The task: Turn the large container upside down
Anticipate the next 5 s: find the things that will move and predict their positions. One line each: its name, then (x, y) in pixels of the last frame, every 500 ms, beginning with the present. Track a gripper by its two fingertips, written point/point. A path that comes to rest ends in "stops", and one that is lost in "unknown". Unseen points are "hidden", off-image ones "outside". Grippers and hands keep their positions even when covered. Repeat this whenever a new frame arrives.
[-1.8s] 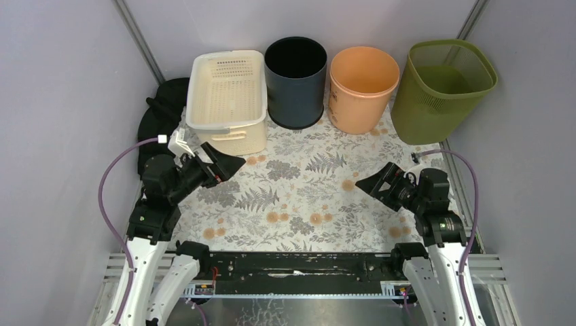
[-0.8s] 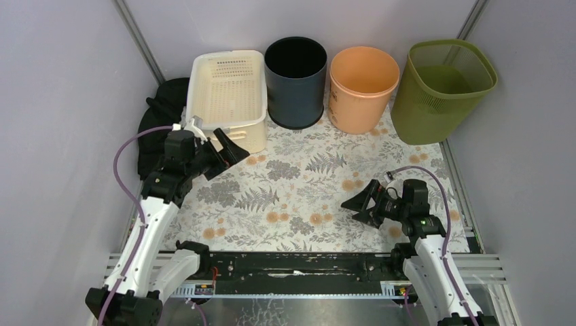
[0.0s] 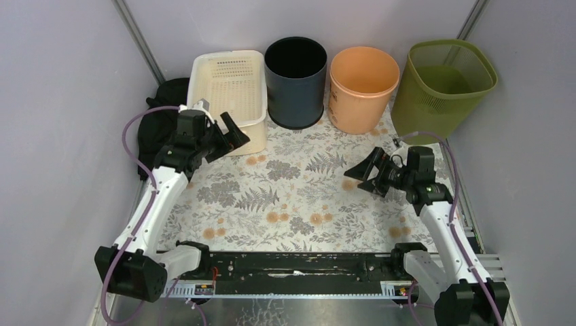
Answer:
white perforated basket: (228, 95) (228, 95) (228, 95) (228, 97) (228, 113) (229, 128) (256, 151) (281, 171) stops
large cream basket with handles: (229, 104) (229, 104) (229, 104) (229, 106) (230, 121) (230, 135) (257, 157) (281, 176) stops
robot's left gripper: (226, 148)/(247, 137) (215, 120)/(238, 108) (205, 125)/(226, 116) (204, 111)/(227, 102) (211, 130)/(232, 125) (224, 157)/(245, 153) (253, 189)/(274, 189) (284, 203)/(304, 207) (292, 192)/(321, 196) (301, 166)/(329, 167) (315, 167)/(331, 168)
robot's right gripper: (345, 173)/(358, 184) (350, 148)/(365, 157) (348, 167)/(362, 177) (347, 172)/(361, 182) (348, 177)/(361, 186) (347, 181)/(361, 190) (347, 183)/(360, 193) (349, 183)/(363, 192) (350, 185)/(365, 194) stops

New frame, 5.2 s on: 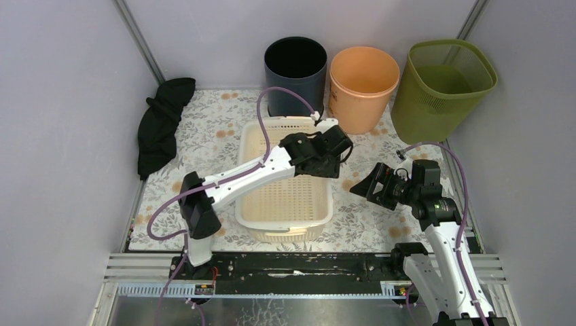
white perforated basket: (284, 174) (282, 172) (281, 169) (279, 166) (280, 158) (301, 143) (266, 121) (229, 126) (215, 130) (209, 133) (207, 136)
robot's left gripper: (316, 168)/(330, 169) (318, 167)/(324, 167) (316, 166)/(321, 166) (317, 159)/(322, 159) (316, 149)/(321, 149) (311, 134)/(315, 134) (273, 112)/(277, 112) (221, 108)/(224, 107) (210, 114)/(213, 113) (199, 118)/(202, 117) (198, 121)/(201, 120)
robot's right gripper: (351, 189)/(367, 197) (351, 190)/(367, 198) (351, 191)/(367, 198) (351, 191)/(367, 199) (351, 192)/(367, 200) (351, 192)/(367, 200) (351, 190)/(367, 198) (351, 177)/(366, 187) (337, 164)/(353, 172) (315, 171)/(337, 174) (317, 168)/(338, 170)

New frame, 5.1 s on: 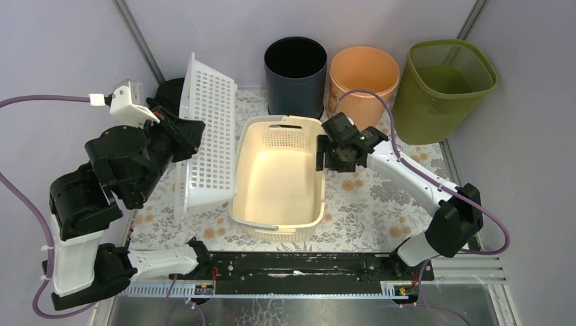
white perforated basket: (206, 137) (205, 138) (204, 139) (205, 139) (206, 140) (208, 141) (211, 143) (216, 145) (221, 147) (229, 151) (246, 157)
large cream basket with handles: (279, 178) (279, 178) (280, 178) (281, 178) (284, 178) (293, 179) (310, 177) (328, 175) (341, 174) stops
robot's left gripper: (198, 122)/(201, 121) (197, 123)/(200, 122) (196, 124)/(200, 123) (197, 125)/(200, 124) (199, 126)/(202, 125) (202, 126)/(205, 125) (207, 126)/(210, 125) (220, 126)/(223, 125) (223, 130)/(226, 129) (232, 134)/(236, 133) (255, 140)/(258, 140)
robot's right gripper: (318, 169)/(338, 170) (319, 173)/(330, 174) (321, 174)/(325, 174) (322, 172)/(325, 172) (325, 168)/(328, 169) (332, 167)/(335, 167) (360, 160)/(364, 161) (378, 162)/(385, 163) (380, 172)/(389, 174) (380, 172)/(400, 177) (369, 153)/(390, 160)

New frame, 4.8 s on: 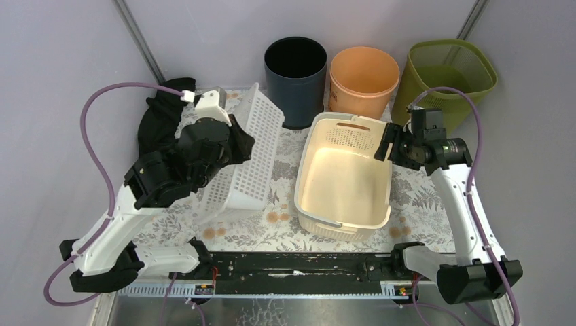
white perforated basket: (241, 156) (257, 161) (272, 163) (272, 161) (262, 160) (259, 163) (262, 164) (268, 166) (263, 169) stops
robot's left gripper: (248, 138)/(251, 137) (261, 143)/(263, 142) (270, 143)/(272, 142) (269, 142)/(271, 140) (253, 136)/(254, 134) (243, 137)/(243, 135) (236, 141)/(236, 134) (232, 141)/(235, 132) (266, 137)/(279, 132) (285, 163)/(304, 163) (298, 175)/(318, 178)
robot's right gripper: (375, 156)/(397, 162) (362, 155)/(382, 162) (360, 156)/(379, 162) (357, 157)/(376, 163) (354, 159)/(373, 164) (347, 162)/(366, 167) (342, 163)/(362, 167) (341, 164)/(360, 167) (338, 165)/(358, 169) stops

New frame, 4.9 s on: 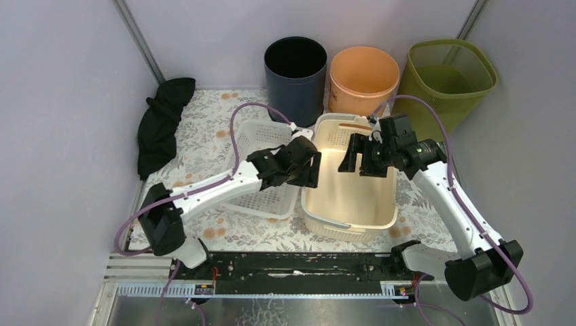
white perforated basket: (263, 169) (263, 169) (263, 169) (263, 169) (263, 169) (263, 169) (263, 169) (261, 167) (262, 162) (263, 156) (265, 152)
large cream basket with handles: (350, 177) (357, 177) (364, 177) (368, 177) stops
robot's left gripper: (296, 176)/(316, 179) (315, 174)/(335, 179) (312, 165)/(339, 172) (276, 157)/(304, 163) (279, 170)/(303, 178) (283, 174)/(303, 181) (289, 179)/(298, 183) (293, 180)/(295, 181) (295, 170)/(297, 170) (288, 153)/(291, 154) (278, 145)/(281, 145)
robot's right gripper: (339, 169)/(359, 173) (346, 170)/(369, 173) (354, 166)/(378, 169) (352, 166)/(376, 169) (350, 167)/(375, 171) (349, 169)/(373, 172) stops

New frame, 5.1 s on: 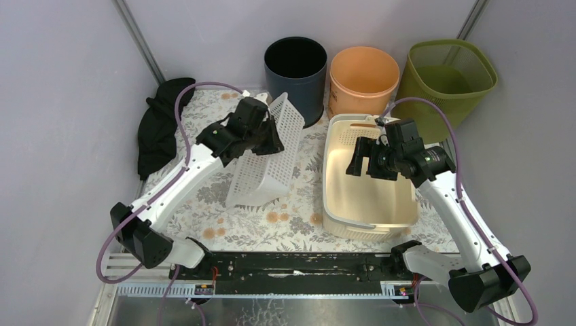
white perforated basket: (265, 152) (269, 148) (270, 146) (267, 145) (269, 149) (267, 156) (262, 162) (263, 164) (266, 167) (266, 164) (264, 161)
robot's left gripper: (277, 146)/(280, 145) (271, 141)/(273, 140) (266, 137)/(267, 136) (258, 133)/(258, 131) (253, 134)/(252, 132) (249, 137)/(248, 136) (248, 142)/(243, 136) (246, 149)/(241, 143) (245, 155)/(242, 148) (244, 152)/(243, 144) (238, 153)/(241, 143)

